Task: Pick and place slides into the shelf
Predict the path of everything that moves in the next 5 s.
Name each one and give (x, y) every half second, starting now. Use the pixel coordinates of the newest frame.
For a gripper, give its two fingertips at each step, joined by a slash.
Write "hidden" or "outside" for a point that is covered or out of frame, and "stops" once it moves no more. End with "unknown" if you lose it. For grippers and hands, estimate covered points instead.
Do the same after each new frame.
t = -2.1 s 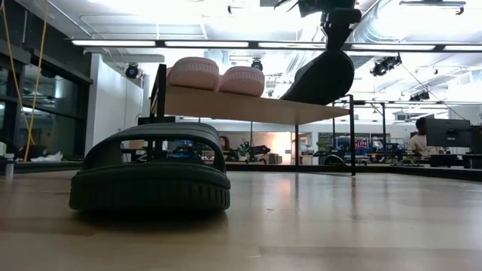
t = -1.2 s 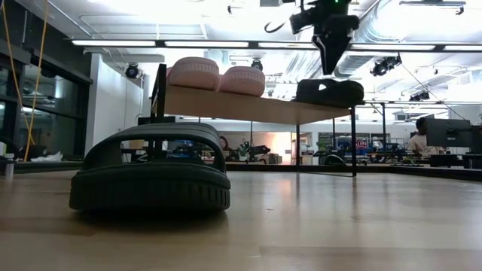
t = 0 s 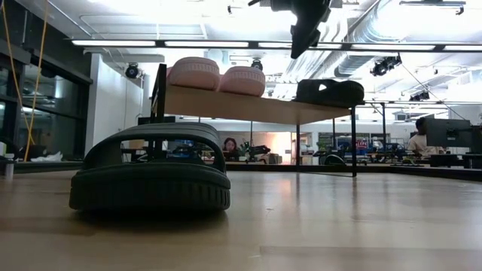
black slide sandal: (151, 170) (151, 170) (151, 170) (151, 170) (151, 170) (151, 170) (151, 170) (151, 170) (151, 170) (157, 171) (169, 170)
robot's left gripper: outside outside outside (133, 15)/(92, 7) (182, 0)/outside (186, 89)/(168, 102) (199, 106)/(186, 122) (211, 101)/(202, 117) (207, 113)/(196, 129) (202, 134)/(194, 154) (209, 127)/(202, 147)
robot's right gripper: (294, 49)/(293, 56) (298, 40)/(296, 49) (290, 29)/(287, 38) (285, 24)/(283, 34) (285, 9)/(281, 21) outside/(282, 6) outside/(280, 2) outside/(279, 2) outside/(278, 0) outside outside

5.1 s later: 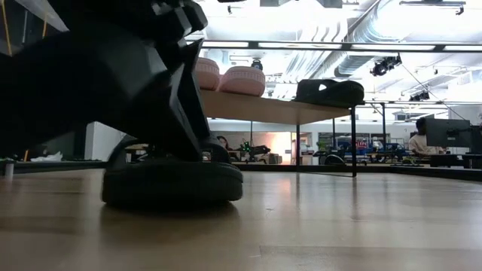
black slide sandal: (172, 170) (172, 170) (167, 165) (166, 136) (172, 92) (184, 65) (208, 44) (227, 31) (244, 22) (261, 13) (279, 5)
robot's left gripper: (211, 126)/(205, 146) (209, 142)/(209, 143) (194, 144)/(194, 145) (203, 92)/(203, 92) (204, 42)/(204, 42) outside outside outside outside outside outside
robot's right gripper: outside outside outside/(278, 0) (286, 3)/(280, 12) (312, 16)/(304, 24) outside/(322, 4) outside outside outside outside outside

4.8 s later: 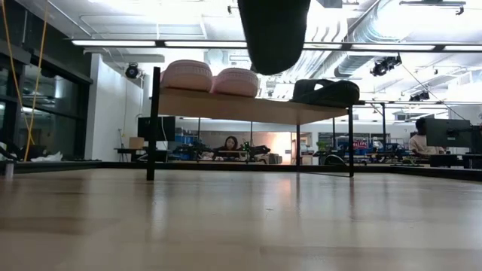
black slide sandal: (274, 7) (283, 4) (284, 4) (294, 10) (289, 11) (280, 16) (271, 22) (262, 29) (258, 36) (259, 42) (261, 51)
robot's right gripper: outside outside outside outside outside outside outside outside outside (266, 4)/(266, 4) (269, 14)/(269, 14)

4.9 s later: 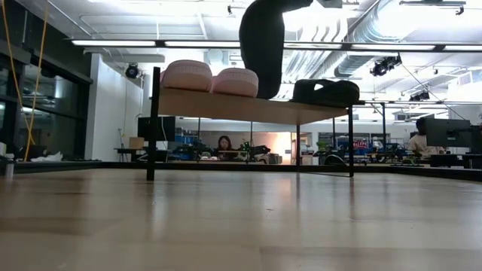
black slide sandal: (262, 50) (257, 57) (264, 64) (269, 67) (271, 70) (276, 74) (277, 76) (279, 82) (282, 86) (282, 89) (283, 90)
robot's right gripper: (269, 12)/(269, 12) (264, 29)/(263, 29) (274, 40)/(274, 41) (279, 42)/(279, 42) (277, 51)/(277, 51) (287, 59)/(286, 60) (289, 56)/(284, 63) (296, 51)/(286, 69) (299, 52)/(287, 70) (295, 52)/(283, 69) (284, 50)/(280, 56)

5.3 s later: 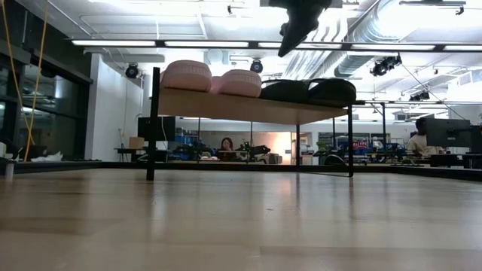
robot's right gripper: (282, 52)/(280, 55) (262, 25)/(262, 25) outside outside outside outside outside outside outside outside outside

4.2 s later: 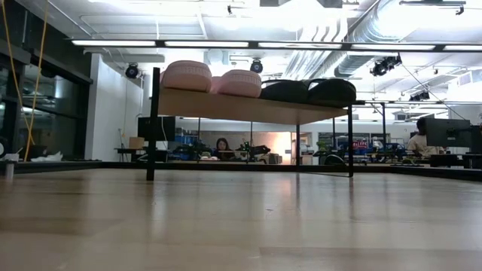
robot's left gripper: outside outside outside outside outside outside outside outside outside (123, 3)/(123, 3) (121, 7)/(121, 7)

